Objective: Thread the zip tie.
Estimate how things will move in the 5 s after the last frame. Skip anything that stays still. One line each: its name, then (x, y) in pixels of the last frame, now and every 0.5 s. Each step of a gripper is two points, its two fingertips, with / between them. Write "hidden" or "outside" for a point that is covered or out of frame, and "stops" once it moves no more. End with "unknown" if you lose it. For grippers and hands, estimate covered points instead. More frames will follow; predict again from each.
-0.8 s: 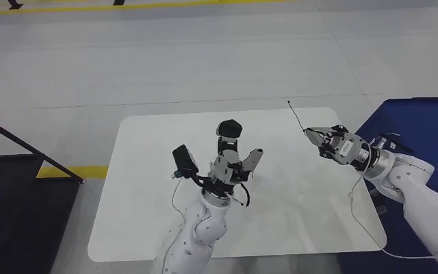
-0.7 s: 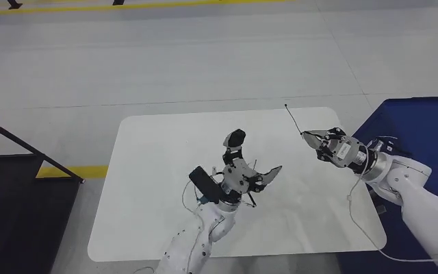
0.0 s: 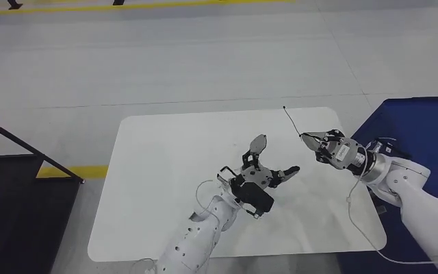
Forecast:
black zip tie: (298, 128) (298, 128) (298, 128) (302, 126) (305, 125) (305, 124) (306, 126) (313, 129) (318, 133) (317, 140) (305, 161)
robot's left gripper: (263, 135)/(301, 171) (256, 131)/(302, 163) (283, 130)/(307, 146) (296, 131)/(309, 140) (296, 131)/(304, 136) (300, 134)/(302, 135) (302, 138)/(303, 138) (312, 149)/(312, 150) (314, 154)/(315, 155) (247, 133)/(286, 155) (217, 127)/(254, 154)
robot's right gripper: (302, 132)/(302, 132) (302, 132)/(302, 132) (302, 132)/(302, 132) (303, 132)/(302, 132) (302, 132)/(302, 132) (302, 132)/(302, 132) (304, 129)/(303, 130) (317, 115)/(316, 116) (319, 115)/(318, 116) (324, 113)/(324, 113) (302, 137)/(302, 138)

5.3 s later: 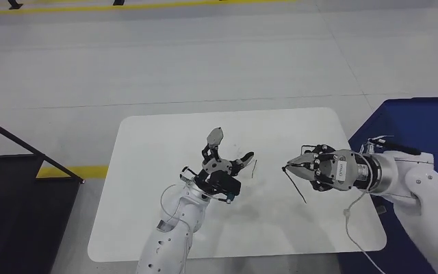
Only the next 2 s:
black zip tie: (295, 177) (284, 197) (273, 187) (262, 177) (250, 167)
robot's right gripper: (286, 162)/(286, 163) (268, 179)/(268, 180) (261, 145)/(261, 146) (250, 141)/(249, 146) (276, 97)/(259, 139)

